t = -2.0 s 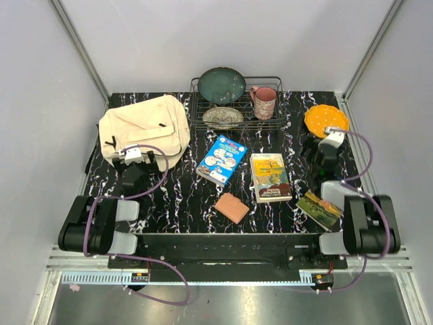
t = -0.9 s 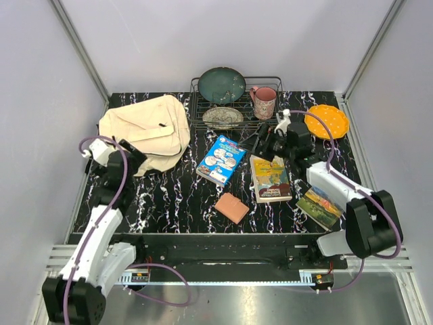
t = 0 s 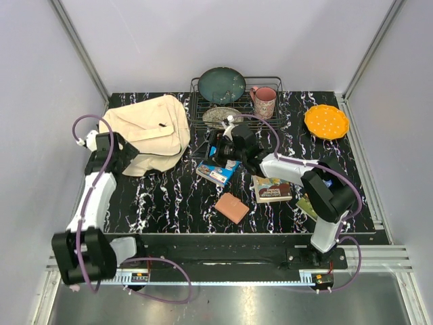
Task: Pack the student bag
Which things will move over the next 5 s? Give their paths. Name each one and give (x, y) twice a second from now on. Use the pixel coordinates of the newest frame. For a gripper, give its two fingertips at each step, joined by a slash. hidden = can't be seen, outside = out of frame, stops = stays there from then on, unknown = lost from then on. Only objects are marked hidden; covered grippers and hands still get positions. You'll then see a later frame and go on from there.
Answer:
cream backpack: (145, 134) (145, 134) (145, 134) (146, 140) (148, 147) (154, 156) (162, 165) (186, 175) (204, 178) (207, 177) (209, 177)
robot's left gripper: (117, 170)/(133, 152) (122, 162)/(136, 145) (125, 165)/(138, 148) (134, 160)/(136, 158) (129, 156)/(130, 155) (143, 174)/(143, 173) (151, 182)/(161, 173) (133, 167)/(154, 160) (145, 193)/(162, 181) (144, 179)/(162, 166) (157, 177)/(172, 166)
robot's right gripper: (191, 156)/(203, 162) (189, 159)/(201, 165) (188, 158)/(200, 165) (188, 159)/(200, 165) (190, 162)/(203, 169) (188, 165)/(200, 176) (190, 172)/(193, 175) (223, 159)/(224, 159) (242, 158)/(244, 157) (247, 158)/(248, 158) (249, 160)/(250, 159)

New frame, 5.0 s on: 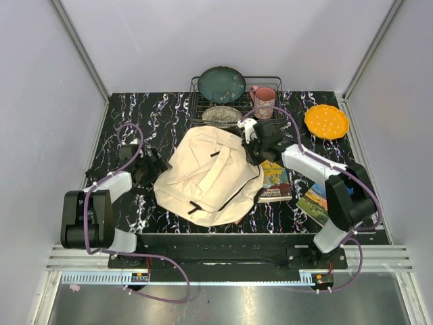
cream backpack: (209, 177) (215, 175) (223, 171) (223, 171) (222, 171) (221, 172) (221, 172) (220, 173) (217, 173) stops
salmon leather wallet: (231, 208) (234, 206) hidden hidden hidden hidden hidden hidden (240, 200) stops
robot's left gripper: (155, 178)/(171, 167) (169, 171)/(183, 164) (182, 175)/(183, 175) (178, 171)/(178, 171) (177, 172)/(177, 171) (176, 171)/(176, 171) (176, 172)/(176, 172) (176, 173)/(176, 173) (171, 177)/(171, 177) stops
robot's right gripper: (249, 159)/(250, 159) (249, 154)/(250, 153) (239, 137)/(251, 130) (252, 136)/(270, 134) (214, 207)/(225, 205) (210, 199)/(220, 196) (216, 199)/(219, 198) (222, 198)/(222, 198) (236, 197)/(236, 197) (242, 194)/(242, 194) (219, 197)/(233, 196)

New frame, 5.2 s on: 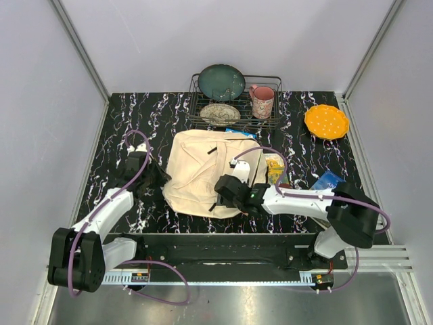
robot's left gripper: (169, 177)/(169, 177) (169, 177)/(169, 177) (169, 177)/(169, 177) (167, 179)/(167, 179) (167, 180)/(167, 180) (155, 176)/(172, 166) (206, 191)/(224, 202) (223, 180)/(240, 195) (237, 190)/(244, 198) (241, 195)/(241, 195) (229, 194)/(229, 194)
robot's right gripper: (219, 197)/(232, 198) (220, 195)/(228, 196) (223, 195)/(223, 195) (230, 190)/(230, 190) (240, 183)/(240, 183) (244, 183)/(244, 183) (241, 181)/(241, 181) (246, 180)/(246, 180) (248, 180)/(248, 180) (252, 179)/(252, 179) (257, 166)/(257, 166)

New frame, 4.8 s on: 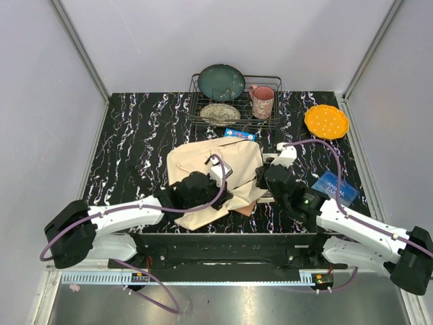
cream backpack: (214, 180) (206, 177) (206, 176) (207, 176) (209, 177) (210, 178) (211, 180) (212, 185) (209, 189) (206, 193) (210, 193)
robot's left gripper: (232, 195)/(232, 195) (217, 195)/(217, 195) (199, 191)/(215, 197) (220, 167)/(238, 179) (232, 172)/(246, 182) (238, 172)/(247, 178) (250, 181)/(250, 181) (246, 191)/(246, 191) (230, 199)/(230, 199) (207, 201)/(207, 201) (192, 195)/(201, 198)
robot's right gripper: (258, 169)/(258, 169) (258, 161)/(258, 161) (255, 155)/(255, 155) (255, 161)/(255, 161) (257, 161)/(257, 161) (257, 162)/(257, 162) (257, 163)/(257, 163) (253, 163)/(253, 163) (256, 158)/(256, 158) (257, 153)/(257, 153) (255, 153)/(255, 153)

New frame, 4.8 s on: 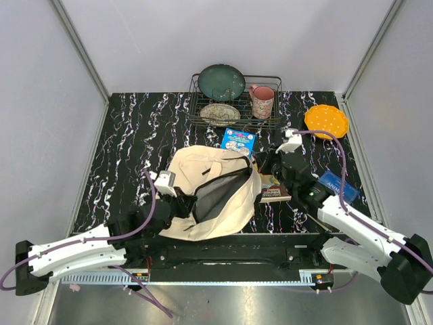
cream backpack: (209, 194) (210, 193) (212, 194) (212, 195) (212, 195) (212, 195) (211, 197) (207, 201) (200, 206) stops
robot's left gripper: (194, 196)/(196, 197) (209, 183)/(228, 195) (237, 179)/(254, 196) (244, 176)/(258, 190) (244, 173)/(257, 184) (246, 177)/(256, 185) (252, 182)/(252, 182) (242, 200)/(242, 200) (237, 217)/(237, 217) (230, 220)/(240, 232) (234, 194)/(253, 206)
robot's right gripper: (255, 153)/(255, 153) (254, 156)/(254, 156) (256, 159)/(256, 159) (258, 162)/(258, 162) (258, 162)/(258, 162) (258, 162)/(258, 162) (258, 161)/(258, 161) (252, 164)/(252, 164) (242, 171)/(242, 171) (241, 171)/(241, 171) (243, 173)/(243, 173)

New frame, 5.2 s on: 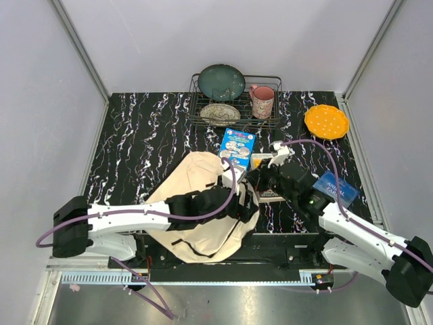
cream backpack: (202, 208) (204, 212) (204, 216) (201, 212) (201, 206) (201, 200) (201, 200) (198, 194) (185, 178) (173, 168) (171, 173)
robot's left gripper: (240, 197)/(257, 207) (248, 204)/(248, 205) (244, 222)/(244, 222) (228, 207)/(245, 222) (222, 191)/(240, 203) (241, 192)/(249, 196) (229, 186)/(229, 186) (199, 159)/(199, 159) (183, 134)/(183, 134) (183, 133)/(183, 133) (164, 149)/(181, 156)
robot's right gripper: (244, 174)/(244, 174) (245, 174)/(245, 174) (235, 176)/(235, 176) (225, 162)/(225, 162) (223, 147)/(223, 147) (225, 147)/(225, 147) (225, 145)/(236, 144) (234, 149)/(249, 152) (218, 179)/(218, 179) (199, 185)/(206, 187) (240, 154)/(255, 162)

